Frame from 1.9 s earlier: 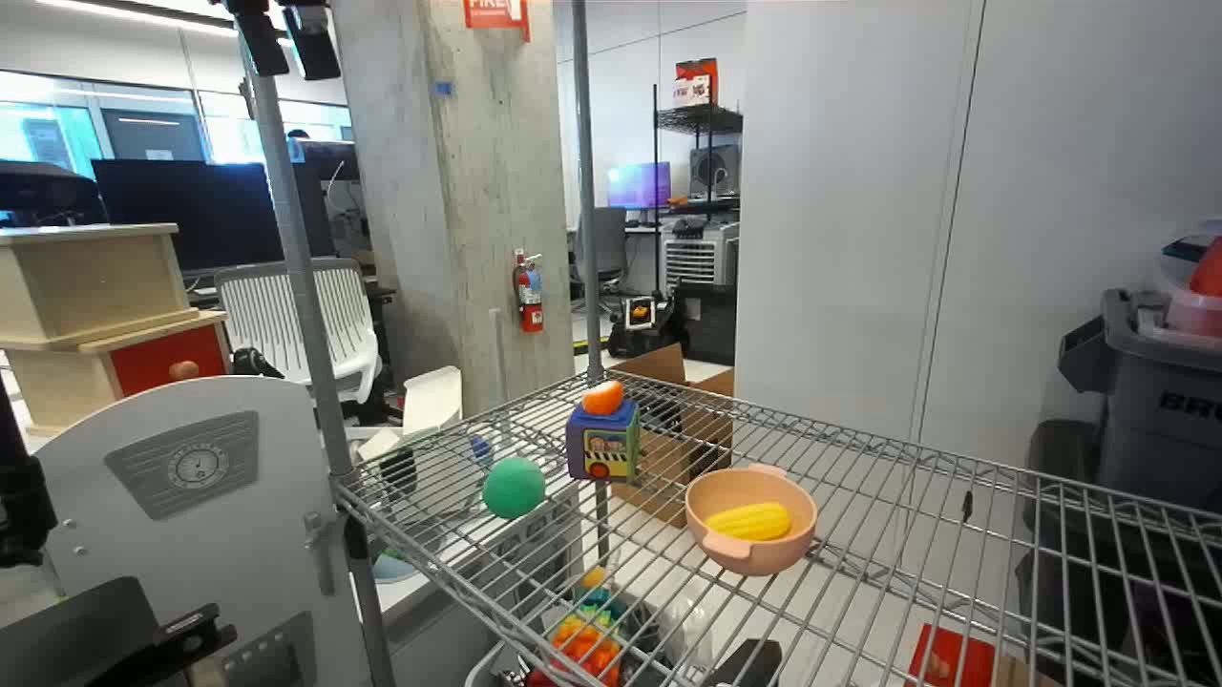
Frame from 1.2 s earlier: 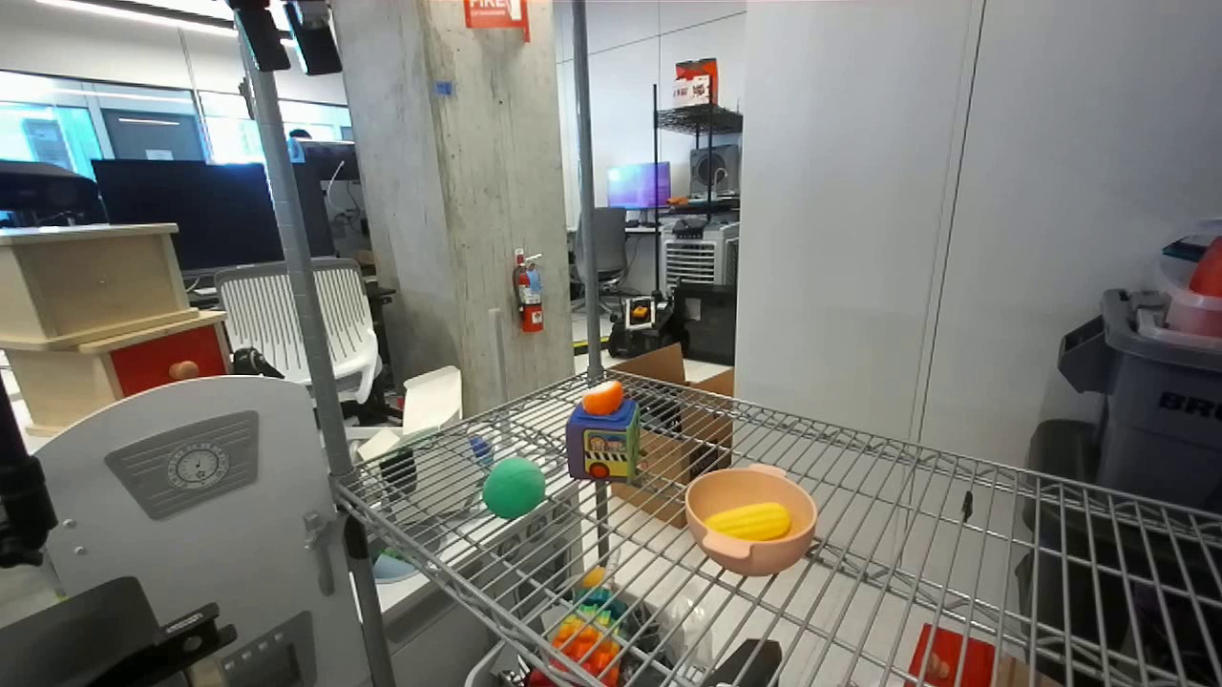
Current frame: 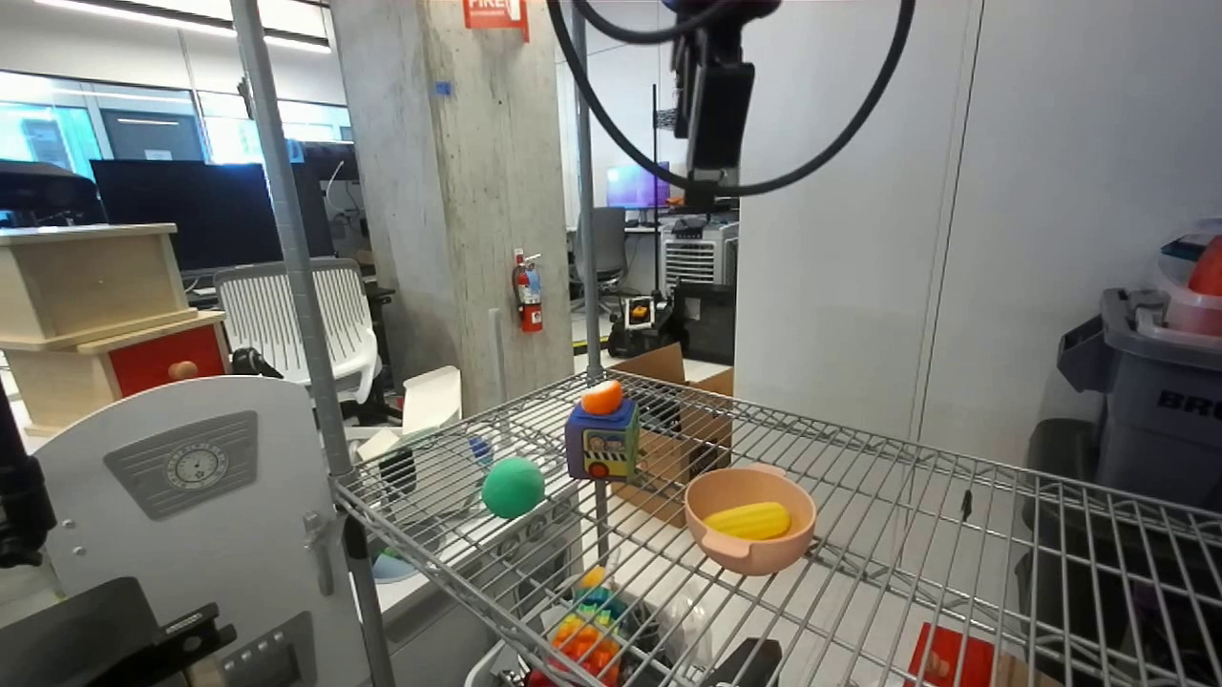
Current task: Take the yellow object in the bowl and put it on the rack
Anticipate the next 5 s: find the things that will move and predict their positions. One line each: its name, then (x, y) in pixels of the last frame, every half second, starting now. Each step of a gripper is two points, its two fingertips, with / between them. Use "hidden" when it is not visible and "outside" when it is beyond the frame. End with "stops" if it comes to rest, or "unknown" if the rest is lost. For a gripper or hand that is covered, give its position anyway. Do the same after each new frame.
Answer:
gripper: (697, 203)/(686, 143) (775, 309)/(787, 253) (798, 434)/(820, 386) (780, 496)/(804, 447) (738, 521)/(762, 474) (740, 523)/(762, 480) (735, 489)/(755, 458) (766, 523)/(790, 490) (773, 526)/(797, 492) (751, 502)/(769, 471) (749, 503)/(756, 488)

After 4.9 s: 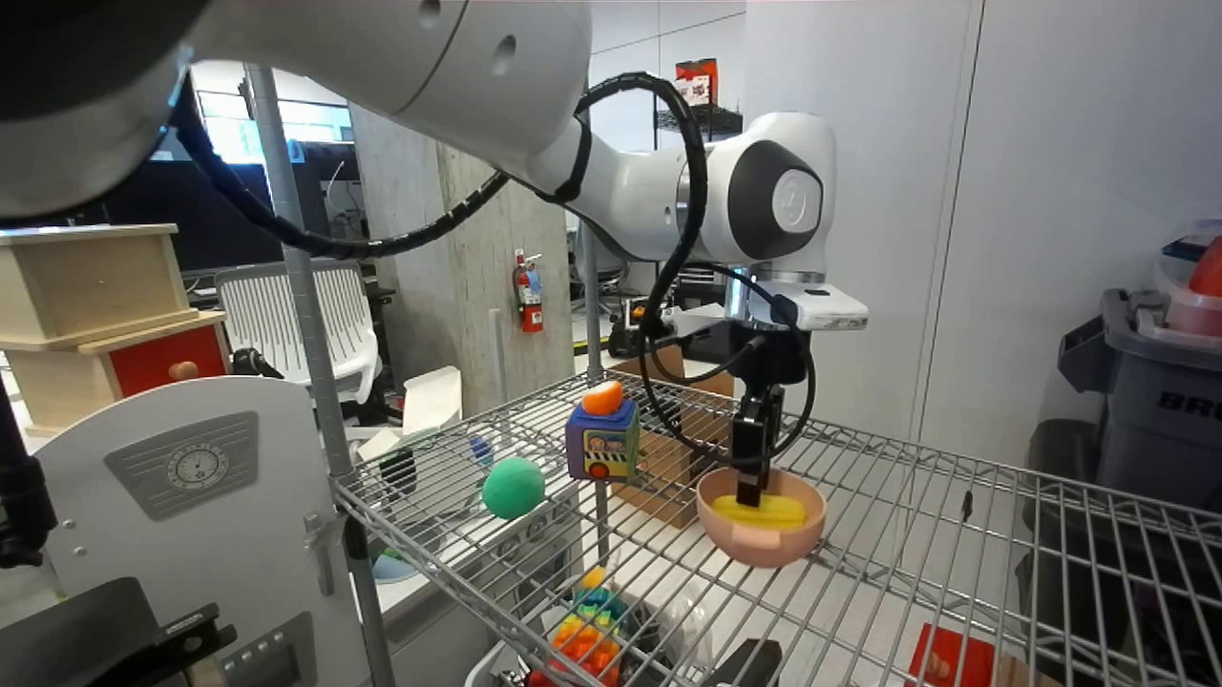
yellow toy corn: (758, 510) (762, 510) (764, 510) (764, 510) (764, 510) (757, 517) (753, 526) (759, 509) (757, 441) (706, 423) (685, 436)
gripper: (749, 504)/(757, 486) (756, 487)/(756, 487) (766, 469)/(768, 461) (748, 506)/(757, 482) (745, 518)/(757, 488) (739, 535)/(753, 506) (741, 544)/(748, 526) (748, 528)/(752, 518) (754, 448)/(756, 439) (699, 424)/(700, 416) (677, 443)/(678, 435)

